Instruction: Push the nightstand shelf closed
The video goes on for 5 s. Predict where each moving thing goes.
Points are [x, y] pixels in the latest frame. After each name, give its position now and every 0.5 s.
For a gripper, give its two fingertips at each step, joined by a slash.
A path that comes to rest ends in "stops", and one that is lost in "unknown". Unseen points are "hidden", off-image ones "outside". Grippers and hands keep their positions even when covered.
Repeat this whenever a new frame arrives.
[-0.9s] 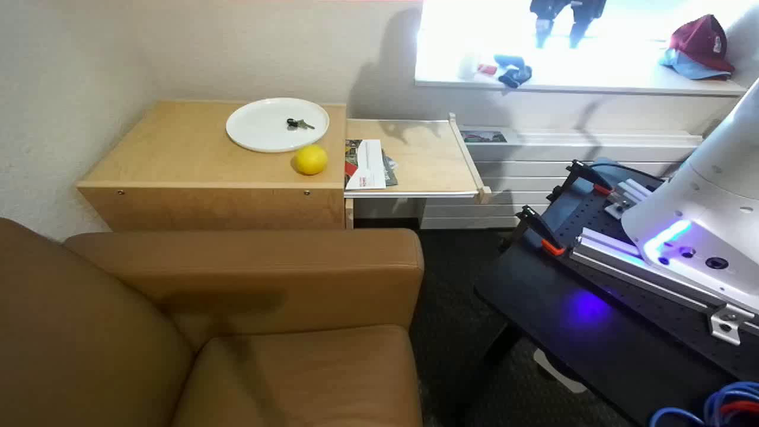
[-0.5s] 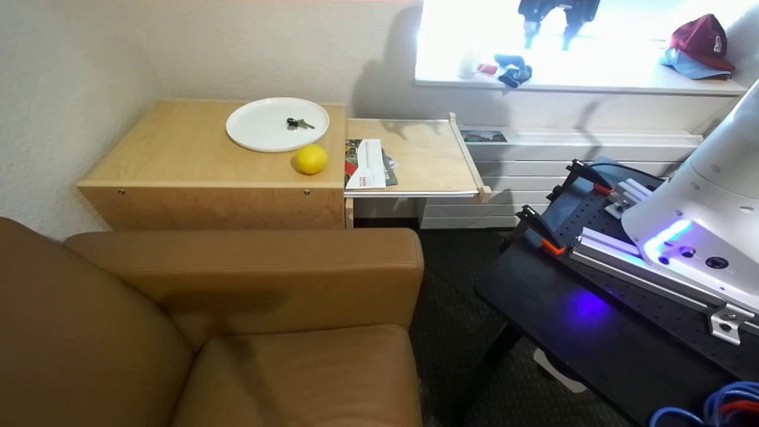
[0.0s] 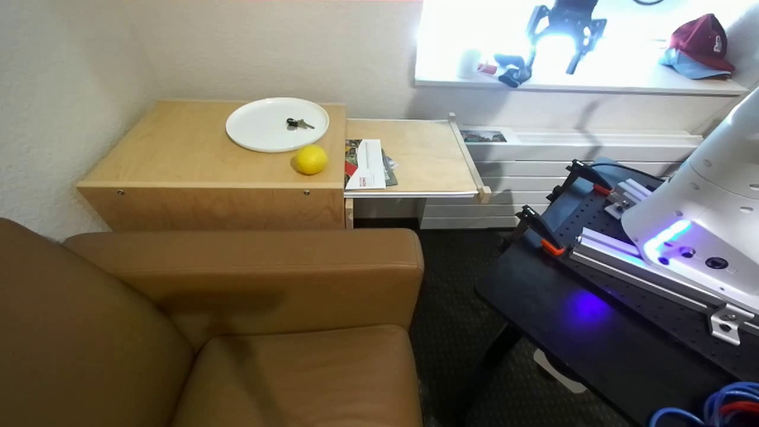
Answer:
light wooden drawer: [412, 157] [412, 157] [412, 157] [412, 157] [412, 157] [412, 157] [406, 157] [390, 157] [364, 157] [351, 157] [350, 157]
stack of brochures: [368, 164] [368, 164] [368, 164] [368, 164] [368, 164] [368, 164] [363, 164] [344, 164] hidden hidden hidden
black robot gripper: [528, 70]/[569, 74] [512, 94]/[551, 105] [508, 100]/[545, 110] [502, 122]/[537, 129] [491, 147]/[527, 153] [484, 153]/[520, 159] [466, 156]/[498, 166] [449, 161]/[480, 173] [428, 170]/[459, 179] [412, 169]/[444, 177] [428, 162]/[459, 169]

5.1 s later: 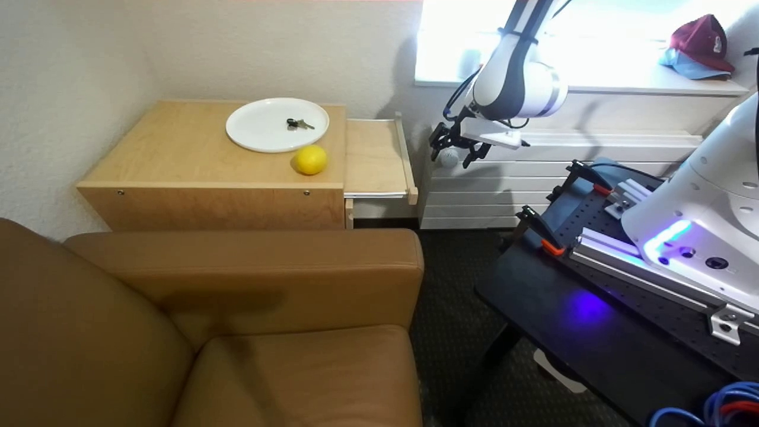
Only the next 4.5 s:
light wooden drawer: [350, 157] [350, 157] [350, 157] [356, 157] [356, 157] [356, 157] [356, 157] [352, 157] [329, 157] [302, 157]
black robot gripper: [433, 160]/[464, 167] [428, 161]/[460, 168] [403, 152]/[434, 163] [410, 152]/[441, 162] [413, 141]/[444, 152] [437, 150]/[469, 159] [434, 155]/[466, 165] [416, 168]/[448, 178] [390, 175]/[421, 185] [364, 187]/[397, 196]

